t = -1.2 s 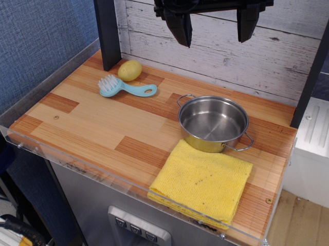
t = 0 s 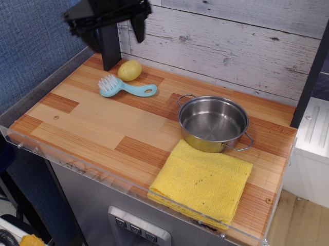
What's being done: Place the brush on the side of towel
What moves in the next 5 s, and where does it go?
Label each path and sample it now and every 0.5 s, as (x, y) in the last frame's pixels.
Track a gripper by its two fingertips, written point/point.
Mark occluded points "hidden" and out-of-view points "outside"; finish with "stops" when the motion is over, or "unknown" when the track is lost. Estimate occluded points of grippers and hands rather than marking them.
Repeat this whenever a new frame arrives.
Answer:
light blue brush: (126, 88) (126, 88) (126, 88) (125, 87) (123, 86) (122, 86) (119, 76) (130, 55) (149, 69) (147, 102) (132, 123)
black robot gripper: (99, 53)/(140, 42) (97, 71)/(134, 61) (95, 89)/(129, 79) (95, 91)/(127, 82) (95, 93)/(125, 84) (96, 95)/(123, 86) (92, 85)/(121, 77) (97, 63)/(130, 55) (111, 73)/(149, 68) (109, 101)/(147, 101) (96, 119)/(132, 122)

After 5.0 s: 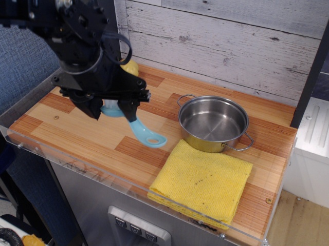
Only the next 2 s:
light blue brush: (132, 123) (130, 143) (130, 154) (128, 158) (125, 159)
black robot gripper: (96, 119)/(132, 122) (97, 138)/(130, 142) (98, 147)/(130, 152) (97, 149)/(129, 156) (93, 148)/(128, 155)

